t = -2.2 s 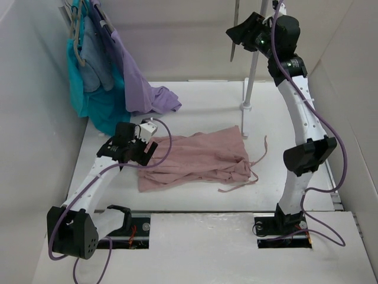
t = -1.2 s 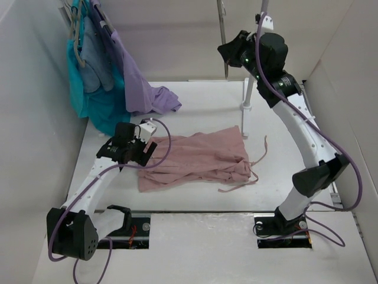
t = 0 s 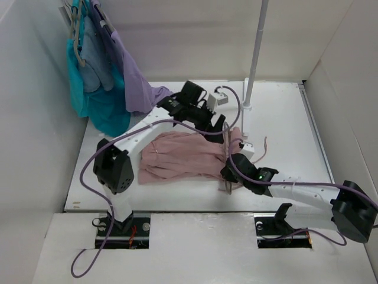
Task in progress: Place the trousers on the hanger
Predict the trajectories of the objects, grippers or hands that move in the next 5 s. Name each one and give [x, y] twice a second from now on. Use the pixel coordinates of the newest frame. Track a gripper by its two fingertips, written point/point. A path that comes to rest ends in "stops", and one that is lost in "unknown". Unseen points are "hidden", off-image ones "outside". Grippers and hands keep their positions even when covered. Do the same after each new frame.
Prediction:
pink trousers: [193, 156] [193, 156] [193, 156] [191, 154] [191, 154] [192, 153] [189, 152] [180, 152] [178, 150] [193, 153] [192, 153]
grey hanger: [227, 158] [227, 158] [227, 157] [225, 154] [223, 153] [221, 151] [217, 152] [210, 155] [204, 153] [216, 148] [217, 147]
robot's left gripper: [214, 131]/[224, 142] [218, 144]/[222, 148] [218, 148]/[218, 148] [214, 145]/[215, 146] [212, 143]/[213, 144] [209, 141]/[209, 142] [205, 145]/[206, 145] [198, 150]/[198, 150] [192, 147]/[192, 148] [200, 147]/[200, 148] [198, 150]/[198, 150]
robot's right gripper: [222, 171]/[224, 171] [221, 170]/[223, 171] [221, 170]/[222, 170] [210, 159]/[229, 160] [234, 145]/[250, 152] [239, 158]/[239, 158] [222, 155]/[222, 155] [209, 161]/[209, 161] [201, 157]/[208, 156] [235, 123]/[237, 123] [230, 133]/[230, 133]

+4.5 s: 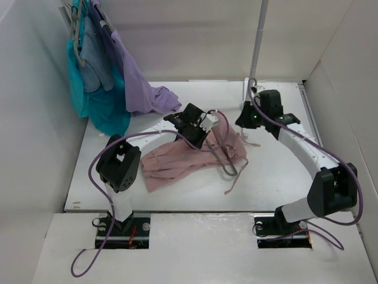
pink trousers: [193, 153] [192, 153] [188, 155] [184, 156] [185, 153] [188, 149] [199, 145] [206, 148] stops
grey hanger: [216, 148] [217, 147] [216, 148] [215, 148] [215, 148] [215, 152] [228, 154] [236, 156] [237, 157] [236, 156] [237, 153]
robot's left gripper: [200, 147]/[200, 148] [198, 150]/[198, 150] [196, 152]/[197, 152] [202, 146]/[202, 147] [208, 142]/[209, 142] [212, 143]/[212, 143] [226, 144]/[226, 144] [232, 145]/[233, 146] [233, 145]/[234, 146] [231, 145]/[231, 146] [225, 137]/[231, 146]
robot's right gripper: [235, 123]/[237, 123] [230, 133]/[230, 133] [210, 146]/[210, 146] [208, 147]/[208, 147] [210, 147]/[210, 147] [204, 154]/[204, 154] [222, 153]/[224, 155] [236, 150]/[241, 153] [236, 150]/[241, 152] [231, 154]/[232, 154] [233, 149]/[233, 150]

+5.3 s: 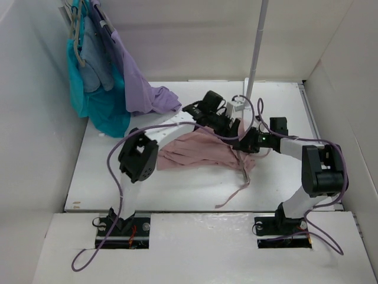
pink trousers: [207, 148] [209, 148] [210, 148] [210, 149] [210, 150] [210, 150] [204, 149] [196, 152] [192, 153] stops
grey hanger: [238, 151] [241, 148] [243, 147] [243, 147] [243, 147] [242, 146] [239, 143] [234, 143] [228, 146] [225, 147] [226, 143]
robot's left gripper: [233, 140]/[239, 145] [232, 146]/[238, 149] [219, 139]/[223, 142] [224, 144]/[230, 144] [232, 143]/[237, 143] [236, 144]/[237, 143] [231, 137]/[231, 137] [214, 145]/[215, 146] [210, 145]/[221, 150] [214, 141]/[217, 143] [217, 142]/[217, 142]
robot's right gripper: [233, 148]/[234, 149] [236, 146]/[237, 146] [238, 145]/[238, 146] [238, 145]/[238, 145] [237, 145]/[237, 146] [236, 146]/[236, 146] [236, 138]/[237, 138] [239, 141]/[239, 141] [232, 142]/[232, 142] [228, 143]/[228, 143] [232, 141]/[232, 142]

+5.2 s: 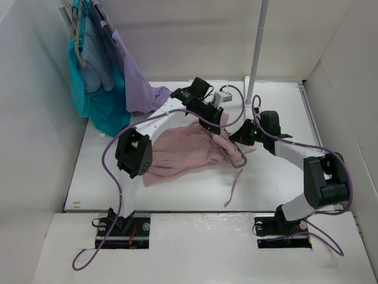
pink trousers: [191, 150] [191, 144] [192, 137] [195, 127] [203, 130] [206, 131] [210, 134] [207, 141] [203, 150] [207, 157] [207, 159]
grey hanger: [227, 140] [220, 136] [218, 139] [217, 132] [220, 129] [224, 130] [232, 132] [229, 137] [224, 143] [222, 140] [220, 141]
robot's left gripper: [220, 134]/[221, 134] [219, 123]/[220, 123] [213, 109]/[214, 110] [209, 109]/[209, 109] [203, 122]/[203, 123] [189, 113]/[189, 113] [180, 109]/[190, 116] [215, 109]/[216, 130] [219, 111]/[215, 129] [215, 124]/[214, 126] [213, 124]/[213, 126]
robot's right gripper: [231, 138]/[231, 138] [222, 136]/[222, 136] [222, 146]/[223, 146] [225, 136]/[226, 137] [229, 132]/[229, 132] [236, 134]/[237, 134] [240, 130]/[240, 130] [231, 135]/[231, 135] [226, 136]/[226, 136] [222, 130]/[222, 130] [224, 124]/[229, 124]

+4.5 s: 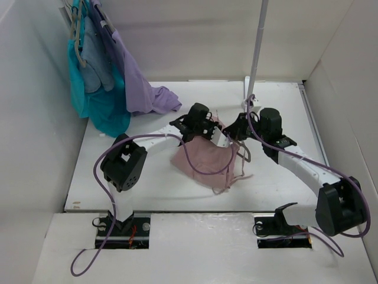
pink trousers: [207, 157] [207, 159] [206, 162] [205, 163] [205, 163] [205, 164] [204, 164] [215, 141] [229, 84] [226, 41] [228, 30]
grey hanger: [221, 140] [220, 141] [219, 146] [219, 146] [221, 147] [220, 146] [219, 146] [225, 126] [241, 73] [247, 32] [246, 23]
robot's left gripper: [215, 124]/[214, 126] [213, 124]/[213, 126] [214, 129]/[214, 130] [214, 129]/[213, 131] [215, 128]/[214, 130] [213, 127]/[212, 129] [211, 129]/[211, 131] [207, 107]/[212, 130] [172, 92]/[191, 106] [160, 115]/[179, 127] [156, 114]/[175, 125]
robot's right gripper: [222, 130]/[222, 130] [225, 122]/[231, 121] [215, 113]/[223, 112] [217, 117]/[217, 117] [234, 120]/[242, 118] [236, 140]/[244, 137] [225, 148]/[227, 147] [234, 129]/[235, 129] [244, 80]/[244, 79] [250, 33]/[250, 33] [244, 25]/[244, 25]

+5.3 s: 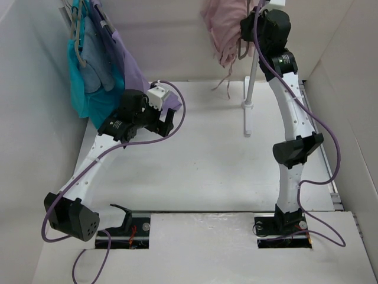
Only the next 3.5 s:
pink trousers: [228, 24] [225, 24] [227, 37] [230, 50] [230, 45] stops
grey hanger: [245, 18] [240, 17] [240, 23] [241, 29] [242, 26] stops
robot's left gripper: [154, 115]/[173, 126] [155, 116]/[174, 127] [156, 117]/[175, 128] [156, 119]/[174, 131] [153, 120]/[171, 131] [126, 139]/[147, 142] [110, 141]/[132, 136] [107, 144]/[128, 138]
robot's right gripper: [243, 20]/[244, 20] [237, 18]/[237, 18] [229, 19]/[242, 22] [237, 29]/[257, 32] [243, 46]/[265, 44] [252, 127]/[269, 133] [250, 142]/[265, 152] [251, 140]/[266, 150]

